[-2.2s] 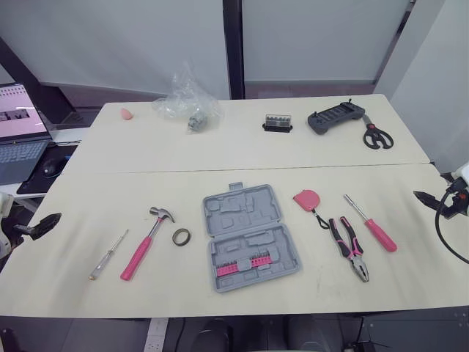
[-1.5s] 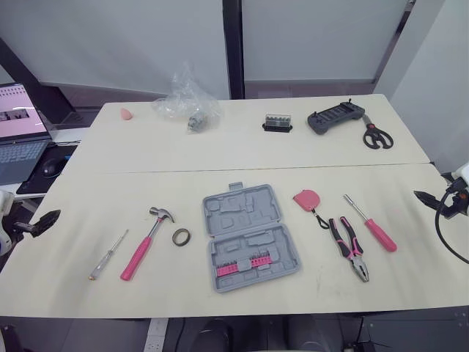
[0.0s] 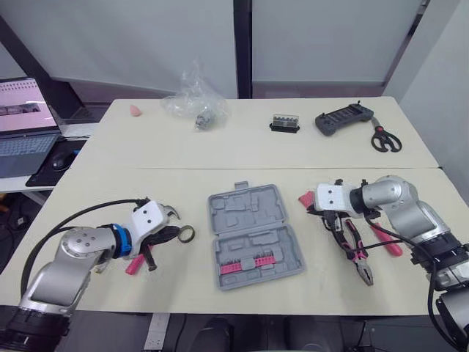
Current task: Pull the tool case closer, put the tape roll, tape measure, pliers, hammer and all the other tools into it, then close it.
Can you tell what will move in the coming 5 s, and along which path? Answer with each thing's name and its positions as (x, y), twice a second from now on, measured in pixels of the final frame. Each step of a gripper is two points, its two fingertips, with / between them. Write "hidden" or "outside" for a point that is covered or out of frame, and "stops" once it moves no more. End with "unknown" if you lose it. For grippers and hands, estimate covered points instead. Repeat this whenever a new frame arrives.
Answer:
gray plastic tool case: (255, 236) (257, 236) (259, 237) (262, 243) (265, 254) (266, 271) (266, 275) stops
left gripper: (181, 231)/(180, 228) (198, 233)/(196, 231) (215, 235)/(213, 233) (225, 240)/(223, 238) (231, 246)/(229, 244) (229, 263)/(227, 260) (229, 267)/(227, 265) (230, 269)/(227, 267) (226, 270)/(224, 267) (188, 252)/(176, 244) (129, 219)/(101, 205)
right gripper: (306, 211)/(309, 208) (299, 217)/(301, 214) (292, 222)/(293, 219) (294, 233)/(295, 231) (302, 249)/(303, 246) (303, 264)/(305, 261) (304, 269)/(305, 266) (305, 272)/(306, 269) (313, 269)/(314, 266) (334, 237)/(341, 228) (361, 188)/(378, 169)

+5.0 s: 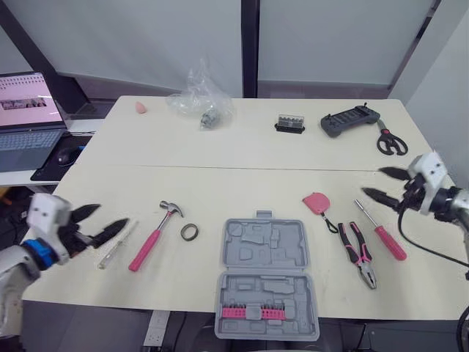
black tape roll: (189, 232) (186, 234) (181, 236) (189, 232) (187, 233) (186, 233) (186, 232) (203, 225) (226, 220) (229, 227) (230, 229)
pink and black pliers: (359, 254) (356, 253) (350, 249) (359, 254) (357, 254) stops
left gripper: (129, 219)/(101, 205) (78, 216)/(43, 213) (72, 229)/(37, 228) (130, 254)/(108, 231) (152, 251)/(139, 231) (175, 247)/(169, 231) (191, 241)/(189, 231) (209, 230)/(206, 226) (232, 226)/(230, 222) (235, 232)/(233, 228) (236, 234)/(233, 229)
right gripper: (361, 188)/(378, 169) (378, 183)/(399, 167) (355, 192)/(373, 173) (262, 209)/(266, 172) (266, 220)/(271, 183) (271, 232)/(275, 194) (274, 240)/(278, 202) (276, 241)/(280, 204) (276, 238)/(282, 203) stops

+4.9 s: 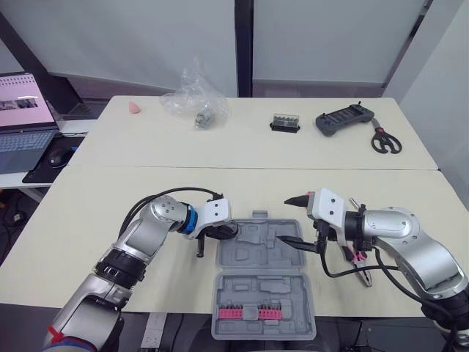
left gripper: (235, 234)/(233, 229) (237, 236)/(234, 230) (237, 238)/(235, 231) (237, 241)/(235, 227) (235, 237)/(232, 220) (234, 232)/(230, 221) (239, 233)/(235, 221) (195, 228)/(183, 217) (85, 216)/(56, 207) (154, 218)/(132, 199) (223, 220)/(208, 191)
right gripper: (276, 237)/(284, 202) (277, 236)/(284, 202) (277, 237)/(284, 203) (275, 236)/(283, 201) (275, 233)/(283, 198) (276, 232)/(284, 199) (279, 230)/(288, 198) (314, 222)/(326, 193) (389, 208)/(408, 188) (360, 212)/(379, 195) (332, 217)/(350, 201)

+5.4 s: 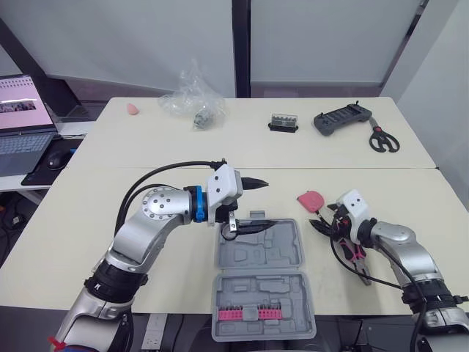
pink tape measure: (311, 202) (311, 201) (311, 201) (311, 206) (316, 224) (323, 252) (325, 263) (325, 263) (324, 261) (325, 256) (316, 249)
left gripper: (278, 221)/(269, 184) (278, 224)/(270, 187) (279, 226)/(271, 189) (277, 231)/(270, 194) (274, 246)/(269, 207) (273, 261)/(270, 220) (273, 266)/(272, 223) (275, 270)/(274, 225) (275, 271)/(273, 226) (274, 268)/(270, 225) (267, 264)/(261, 222)
right gripper: (309, 220)/(327, 206) (311, 219)/(321, 211) (313, 218)/(316, 214) (313, 220)/(316, 218) (320, 240)/(323, 237) (327, 271)/(329, 267) (328, 280)/(327, 262) (333, 278)/(326, 242) (329, 276)/(321, 243) (326, 271)/(320, 242) (314, 263)/(311, 236)

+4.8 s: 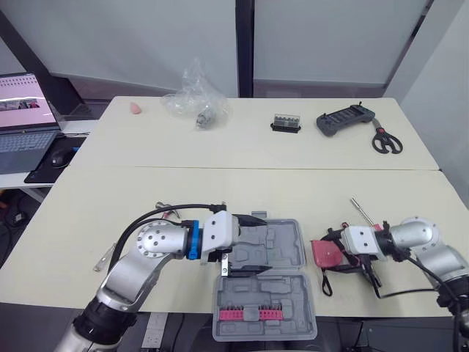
pink tape measure: (326, 254) (301, 241) (286, 234) stops
left gripper: (273, 267)/(268, 224) (259, 260)/(251, 220) (251, 255)/(240, 217) (250, 253)/(240, 216) (252, 251)/(243, 213) (243, 245)/(233, 209) (216, 234)/(202, 203) (189, 222)/(171, 196) (124, 221)/(110, 207) (34, 228)/(29, 230) (159, 201)/(141, 182)
right gripper: (324, 268)/(320, 241) (300, 255)/(297, 229) (285, 247)/(284, 221) (284, 246)/(283, 220) (282, 238)/(283, 221) (286, 229)/(288, 215) (298, 217)/(303, 200) (310, 206)/(319, 185) (354, 201)/(371, 185) (418, 202)/(448, 196) (407, 213)/(434, 203)

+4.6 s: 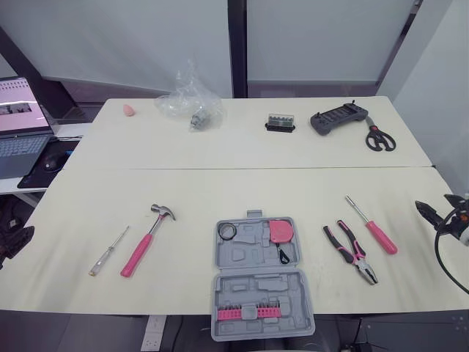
pink and black pliers: (351, 252) (357, 255) (355, 253) (355, 253) (354, 253) (348, 252) (318, 250) (287, 247) (262, 245) (258, 248) (254, 251)
left gripper: (34, 226)/(29, 228) (191, 194)/(169, 171) (265, 276)/(260, 231) (265, 277)/(260, 232) (266, 278)/(260, 233) (261, 278)/(255, 233) (238, 275)/(234, 231) (215, 272)/(213, 229) (197, 270)/(196, 227) (196, 272)/(196, 229) (195, 275)/(196, 231)
right gripper: (415, 201)/(444, 195) (405, 216)/(432, 205) (383, 266)/(403, 247) (374, 266)/(390, 252) (364, 267)/(376, 256) (351, 266)/(360, 258) (325, 260)/(330, 251) (299, 254)/(301, 244) (277, 250)/(276, 239) (271, 251)/(271, 242) (266, 253)/(266, 245)

